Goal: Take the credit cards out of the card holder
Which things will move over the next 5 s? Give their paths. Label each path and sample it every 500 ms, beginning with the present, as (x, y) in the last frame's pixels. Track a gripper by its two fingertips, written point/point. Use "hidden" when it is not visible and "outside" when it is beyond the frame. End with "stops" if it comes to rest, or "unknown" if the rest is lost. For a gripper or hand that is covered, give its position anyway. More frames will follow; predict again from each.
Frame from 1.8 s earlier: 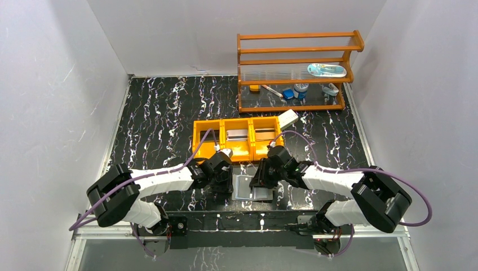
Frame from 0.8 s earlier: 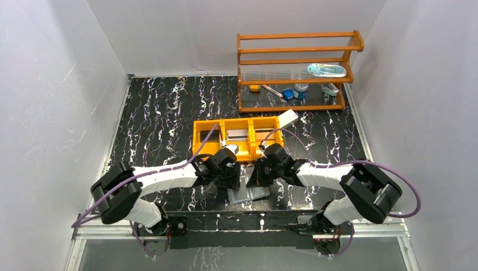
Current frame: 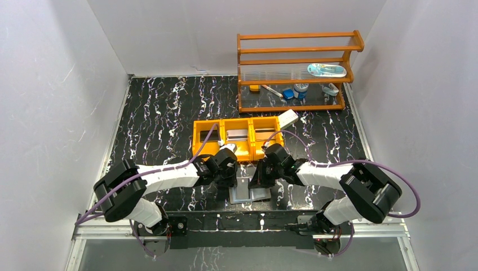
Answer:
black credit card: (242, 189) (246, 187) (246, 187) (246, 187) (246, 187) (248, 187) (250, 186) stops
robot's left gripper: (235, 184)/(237, 185) (236, 184)/(238, 184) (237, 184)/(238, 184) (237, 184)/(238, 184) (237, 184)/(238, 184) (237, 185)/(238, 185) (238, 185)/(239, 185) (233, 185)/(243, 186) (241, 184)/(250, 186) (248, 187)/(251, 188) (248, 188)/(250, 188)
robot's right gripper: (249, 186)/(250, 186) (253, 182)/(254, 182) (251, 179)/(254, 179) (249, 182)/(254, 183) (251, 184)/(252, 184) (253, 184)/(254, 184) (257, 182)/(257, 182) stops

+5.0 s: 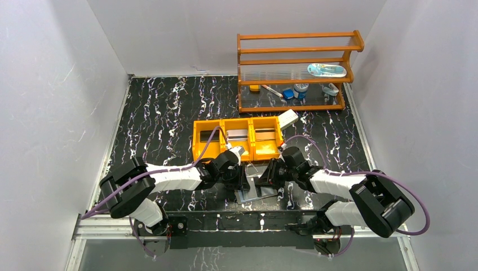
black credit card: (253, 187) (253, 188) (254, 188) (255, 188) (256, 185) (255, 181) (254, 175) (249, 169) (248, 170) (247, 169) (234, 153)
robot's left gripper: (248, 188)/(250, 188) (247, 188)/(249, 189) (247, 189)/(248, 189) (248, 189)/(249, 189) (245, 189)/(247, 189) (229, 182)/(245, 184) (227, 171)/(240, 171) (239, 171)/(244, 171) (244, 172)/(245, 172) (245, 172)/(245, 172) (236, 156)/(236, 156)
robot's right gripper: (256, 183)/(260, 185) (258, 185)/(258, 185) (259, 185)/(259, 185) (257, 188)/(259, 189) (260, 185)/(260, 186) (264, 179)/(264, 179) (259, 173)/(259, 173) (254, 171)/(254, 171) (253, 171)/(253, 171) (253, 171)/(253, 171) (256, 168)/(263, 172)

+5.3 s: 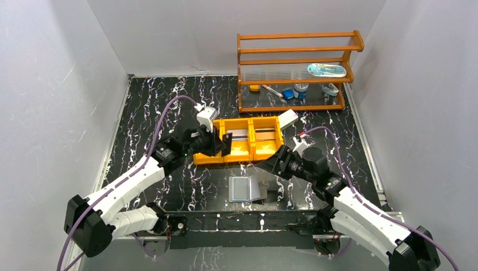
black credit card: (226, 144) (213, 132) (210, 135) stops
robot's left gripper: (226, 145)/(226, 145) (206, 126)/(206, 126) (205, 126)/(205, 126) (206, 129)/(206, 129) (206, 130)/(206, 130) (206, 131)/(207, 133) (207, 129)/(210, 136) (205, 124)/(216, 132) (187, 141)/(207, 144) (184, 152)/(204, 153) (182, 154)/(203, 154)
robot's right gripper: (258, 164)/(267, 168) (266, 150)/(282, 152) (272, 146)/(290, 149) (271, 147)/(290, 151) (273, 147)/(292, 151) (274, 147)/(293, 151) (274, 147)/(293, 151) (264, 151)/(279, 153) (236, 180)/(252, 176) (228, 185)/(247, 182) (230, 183)/(248, 182)

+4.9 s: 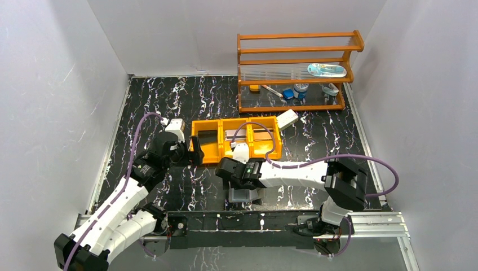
robot's left gripper: (183, 153)/(203, 153) (182, 155)/(203, 155) (182, 156)/(203, 157) (183, 157)/(204, 158) (184, 158)/(204, 159) (184, 158)/(204, 159) (184, 159)/(205, 159) (185, 159)/(205, 159) (185, 159)/(206, 160) (200, 162)/(216, 163) (222, 183)/(232, 183)

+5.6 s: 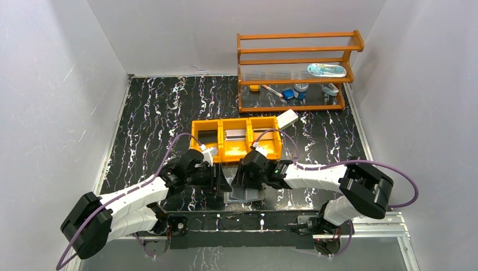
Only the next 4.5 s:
robot's left gripper: (226, 190)/(232, 190) (232, 192)/(234, 192) (236, 193)/(236, 193) (239, 189)/(242, 189) (245, 191)/(253, 192) (252, 189)/(259, 192) (245, 187)/(254, 191) (229, 180)/(241, 182) (231, 183)/(243, 185) (244, 184)/(250, 186)
robot's right gripper: (233, 183)/(245, 186) (233, 183)/(244, 186) (233, 183)/(245, 186) (239, 177)/(255, 180) (253, 173)/(267, 178) (256, 173)/(268, 178) (257, 173)/(265, 176) (248, 181)/(255, 182) (250, 184)/(258, 185) (255, 186)/(262, 188)

